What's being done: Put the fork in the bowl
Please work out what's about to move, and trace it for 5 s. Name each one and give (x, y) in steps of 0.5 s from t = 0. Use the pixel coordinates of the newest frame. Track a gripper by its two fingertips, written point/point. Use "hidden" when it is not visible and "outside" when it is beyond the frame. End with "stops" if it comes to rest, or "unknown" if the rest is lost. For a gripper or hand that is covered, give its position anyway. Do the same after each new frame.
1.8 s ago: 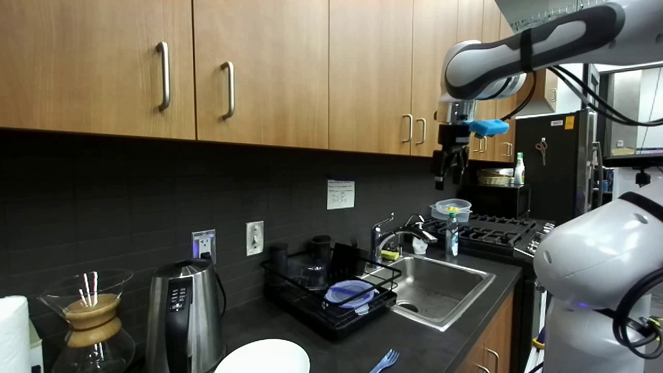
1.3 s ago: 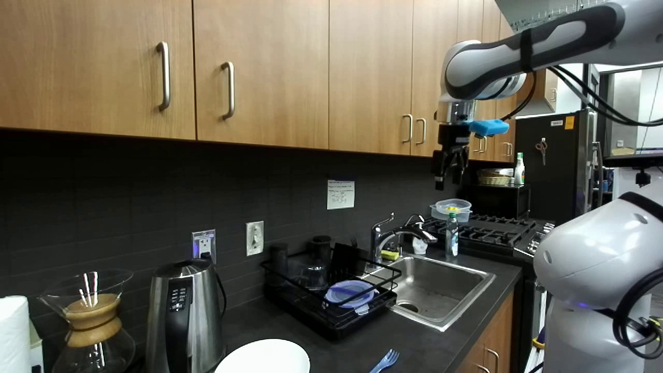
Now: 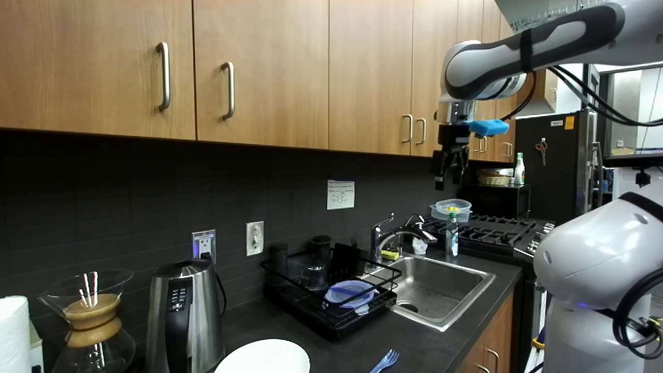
gripper: (455, 184)/(440, 190) (455, 184)/(440, 190) (451, 189)/(436, 194) (447, 209)/(435, 214) (441, 231)/(431, 238) (387, 255)/(372, 267) (383, 275)/(369, 292) (433, 257)/(441, 272) (434, 256)/(444, 271) (423, 258)/(448, 270) (416, 258)/(452, 265)

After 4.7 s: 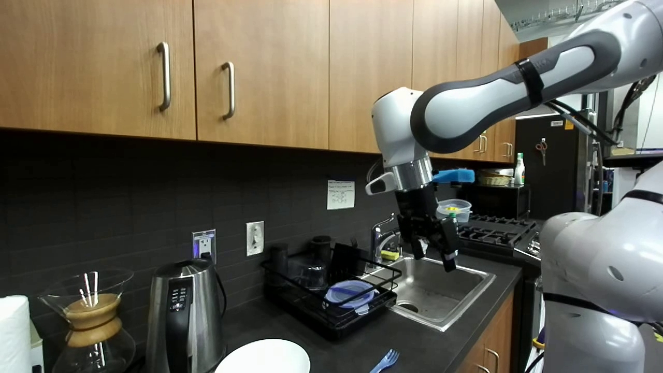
gripper: (420, 259)/(449, 270) (413, 256)/(449, 263) (381, 253)/(414, 266) (366, 269)/(401, 281) (380, 279)/(418, 286) (395, 295)/(430, 299) (391, 331)/(425, 338) (376, 334)/(408, 346) (377, 319)/(407, 331) (399, 329)/(426, 338) (400, 330)/(427, 339)

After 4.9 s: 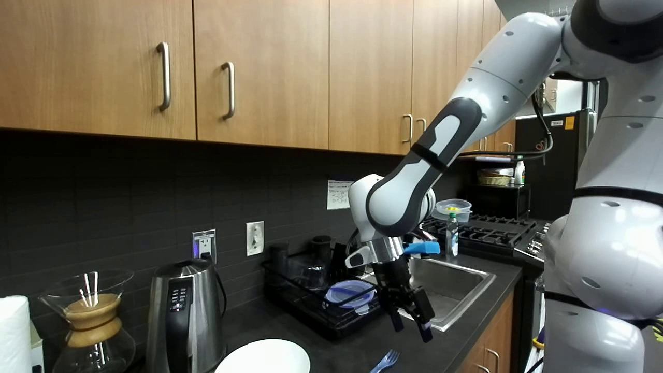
gripper: (401, 330)/(427, 340) (399, 335)/(432, 338) (401, 349)/(439, 345) (401, 350)/(439, 345) (397, 365)/(435, 361) (379, 361)/(414, 366) (377, 357)/(411, 365) (378, 366)/(414, 371) (374, 369)/outside (378, 372)/outside (375, 367)/(411, 371)

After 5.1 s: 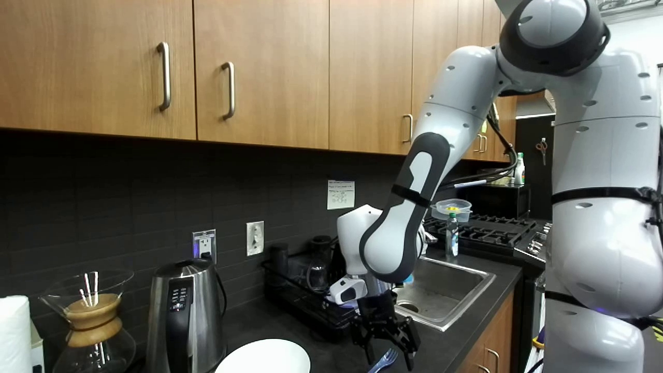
blue plastic fork: (377, 367) (377, 367) (377, 367) (377, 367) (374, 370) (373, 371) (372, 371) (372, 371) (371, 371) (368, 371) (364, 370)
gripper: (373, 363)/(410, 368) (375, 360)/(411, 365) (384, 356)/(417, 357) (384, 358)/(417, 359) (376, 369)/(411, 371) (371, 362)/(405, 366) (368, 355)/(401, 358) (368, 361)/(399, 365) (358, 372)/outside outside outside

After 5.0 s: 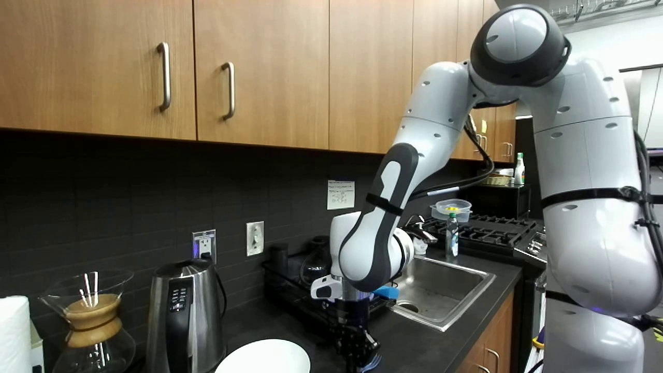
blue plastic fork: (364, 370) (365, 371) (364, 371) (360, 372) (346, 366) (335, 355) (330, 354) (325, 354) (317, 354) (306, 355) (296, 357)
white bowl: (262, 366) (262, 366) (262, 366) (262, 366) (262, 366) (262, 366) (262, 366) (262, 366) (259, 365) (254, 363) (249, 361)
gripper: outside outside outside outside outside (334, 352)/(340, 352) (326, 349)/(333, 349) (323, 357)/(330, 356) (316, 356)/(322, 355) (297, 356)/(304, 355) (289, 365)/(296, 364)

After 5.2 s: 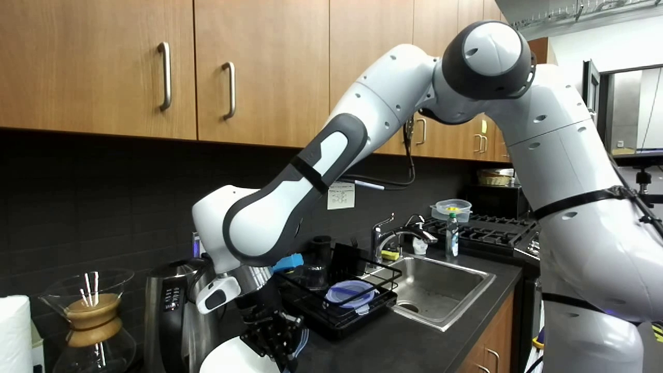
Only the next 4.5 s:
blue plastic fork: (292, 357) (282, 361) (276, 352) (266, 351) (257, 349) (257, 351) stops
gripper: (287, 369)/(294, 368) outside/(286, 372) (272, 358)/(280, 357) (267, 344)/(275, 343) (255, 351)/(263, 350) (248, 353)/(266, 352) (248, 353)/(266, 352) (244, 353)/(272, 353) (244, 358)/(283, 358) (245, 361)/(284, 361)

